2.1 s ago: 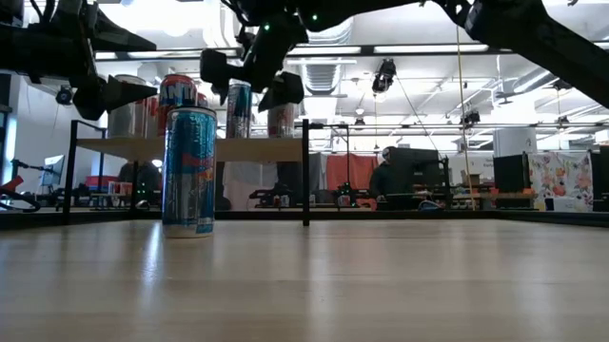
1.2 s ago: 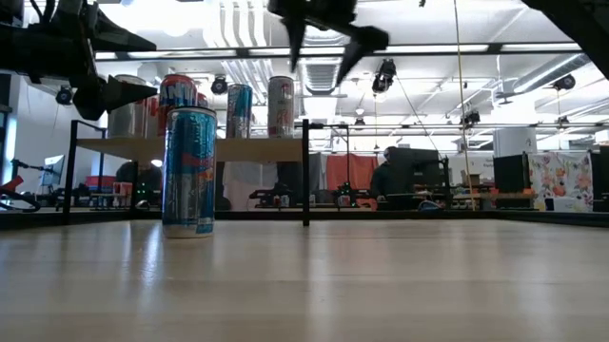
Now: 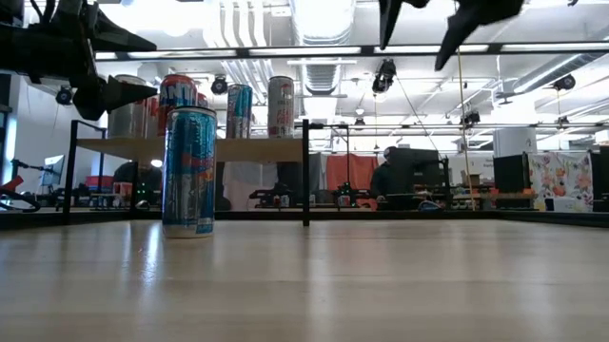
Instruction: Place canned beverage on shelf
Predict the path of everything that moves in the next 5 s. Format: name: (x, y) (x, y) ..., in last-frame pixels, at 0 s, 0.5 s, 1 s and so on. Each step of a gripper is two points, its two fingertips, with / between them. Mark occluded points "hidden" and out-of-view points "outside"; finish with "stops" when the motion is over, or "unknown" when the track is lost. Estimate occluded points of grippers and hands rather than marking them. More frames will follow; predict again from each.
robot's left gripper: (156, 91)/(156, 50) (156, 91)/(156, 50) (156, 91)/(156, 50) (156, 91)/(156, 50) (156, 91)/(156, 50) (156, 91)/(156, 50) (156, 91)/(156, 50) (156, 87)/(156, 42) (161, 97)/(164, 43) (177, 84)/(199, 33) (150, 76)/(199, 53)
robot's right gripper: (390, 41)/(436, 64) (411, 64)/(440, 97) (452, 73)/(466, 107) (467, 81)/(471, 116) (474, 83)/(473, 113) (483, 99)/(479, 125) stops

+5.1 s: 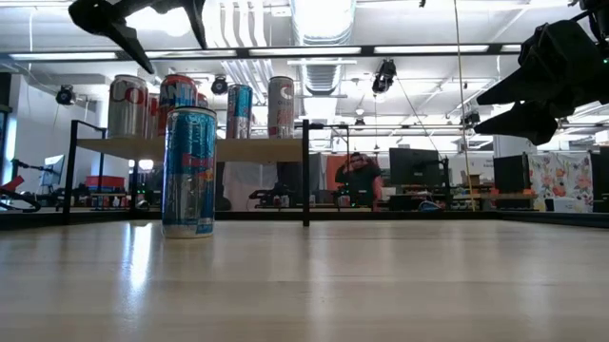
robot's left gripper: (154, 73)/(204, 51) (187, 67)/(233, 50) (207, 62)/(252, 56) (215, 75)/(257, 71) (222, 89)/(261, 88) (216, 88)/(254, 89) (218, 89)/(256, 88) (221, 90)/(256, 88) (226, 95)/(255, 94) (229, 94)/(251, 94) (232, 95)/(254, 95)

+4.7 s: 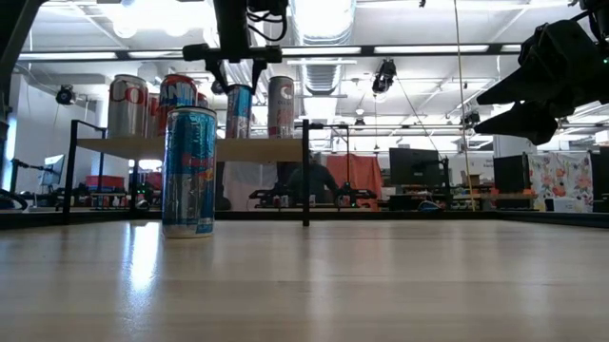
robot's left gripper: (229, 94)/(252, 94) (235, 95)/(257, 94) (238, 95)/(258, 93) (234, 97)/(255, 95) (229, 98)/(253, 96) (225, 100)/(253, 97) (220, 101)/(253, 96) (224, 105)/(256, 98) stops

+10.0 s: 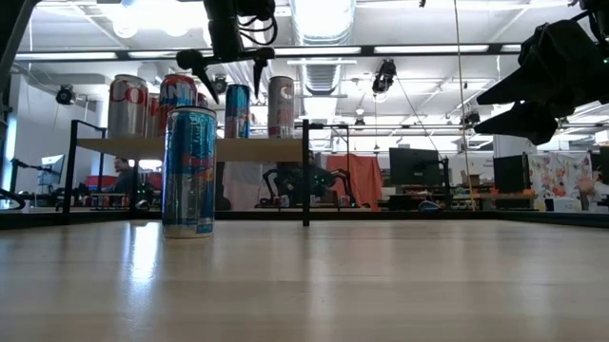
white Red Bull can: hidden hidden hidden hidden hidden hidden hidden hidden (217, 131) (230, 112) (247, 89)
robot's left gripper: (219, 103)/(255, 99) (216, 97)/(257, 89) (209, 77)/(255, 66) (167, 70)/(226, 67) (156, 82)/(221, 84) (161, 113)/(224, 116) (161, 134)/(223, 136) (175, 136)/(213, 137) (190, 113)/(229, 112) (214, 83)/(248, 77) (229, 62)/(259, 53)

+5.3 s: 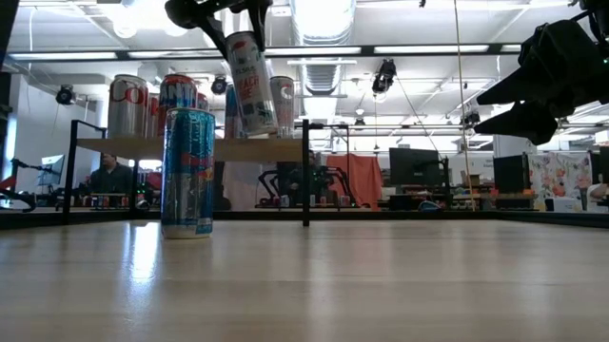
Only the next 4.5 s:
blue Red Bull can: (187, 173) (187, 173) (187, 173) (187, 173) (187, 173) (183, 172) (171, 171) stops
white Red Bull can: (252, 84) (250, 91) (250, 94) (250, 97) (249, 112) (245, 173) (245, 200) (250, 215) stops
robot's left gripper: (232, 61)/(260, 51) (233, 70)/(259, 62) (229, 73)/(256, 66) (230, 75)/(257, 68) (225, 79)/(259, 72) (220, 79)/(255, 71) (209, 69)/(246, 62) (192, 43)/(241, 30) (153, 22)/(232, 20) (190, 91)/(269, 102)

